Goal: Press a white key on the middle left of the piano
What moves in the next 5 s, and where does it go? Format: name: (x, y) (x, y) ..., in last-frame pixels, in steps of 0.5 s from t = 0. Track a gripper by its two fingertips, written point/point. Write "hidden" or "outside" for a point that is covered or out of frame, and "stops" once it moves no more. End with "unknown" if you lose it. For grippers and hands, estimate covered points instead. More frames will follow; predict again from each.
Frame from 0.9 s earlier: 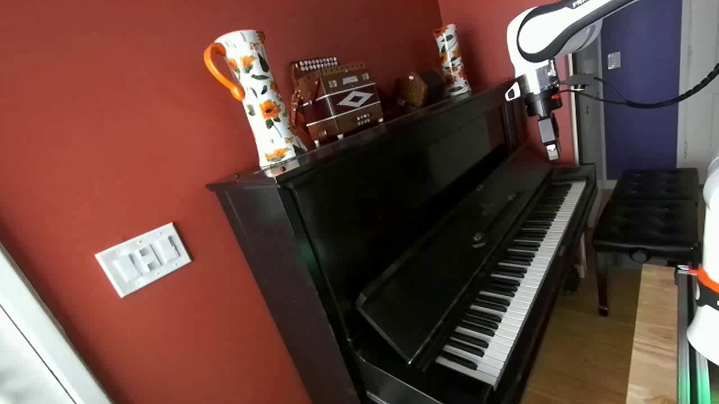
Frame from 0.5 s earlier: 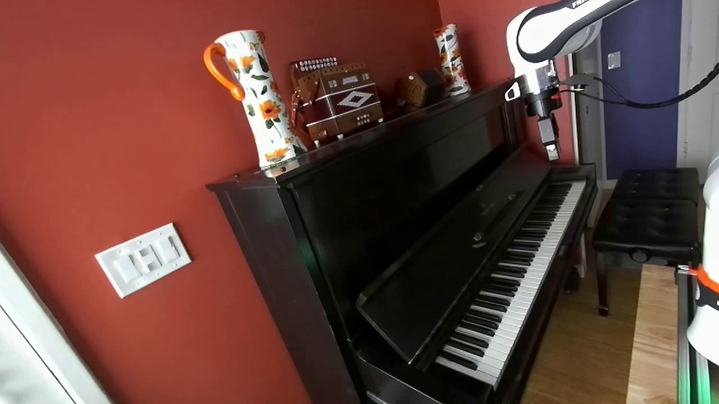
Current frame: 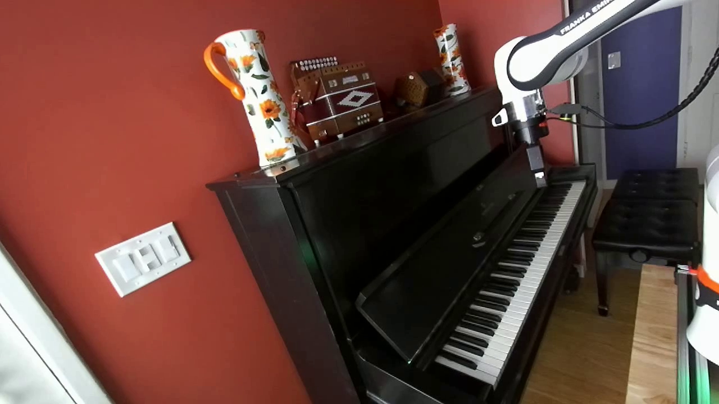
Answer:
gripper: (543, 179)/(545, 187) (534, 212)/(536, 223) (535, 217)/(537, 228) (527, 220)/(529, 234) (512, 227)/(512, 243) (524, 245)/(524, 251) (530, 262)/(530, 263) (533, 269)/(533, 270) (534, 271)/(534, 271) (535, 277)/(535, 277) (534, 282)/(534, 282)

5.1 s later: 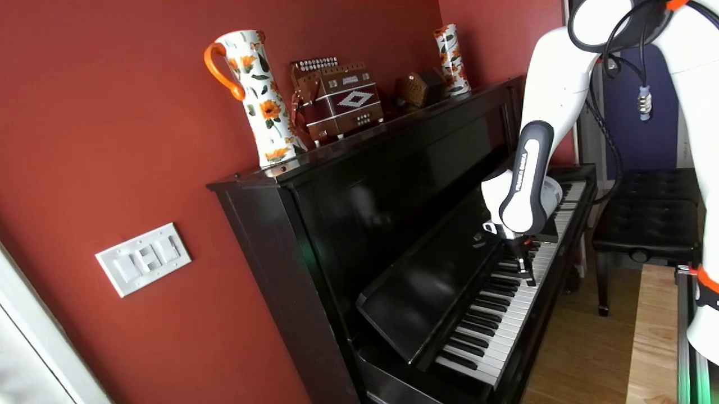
gripper: (533, 282)/(533, 283) (531, 286)/(531, 287) (531, 288)/(531, 288) (531, 288)/(531, 289) (531, 289)/(531, 289) (531, 289)/(531, 289) (531, 287)/(531, 287) (528, 280)/(528, 280) (526, 266)/(525, 273) (523, 250)/(521, 267) (522, 242)/(520, 260)

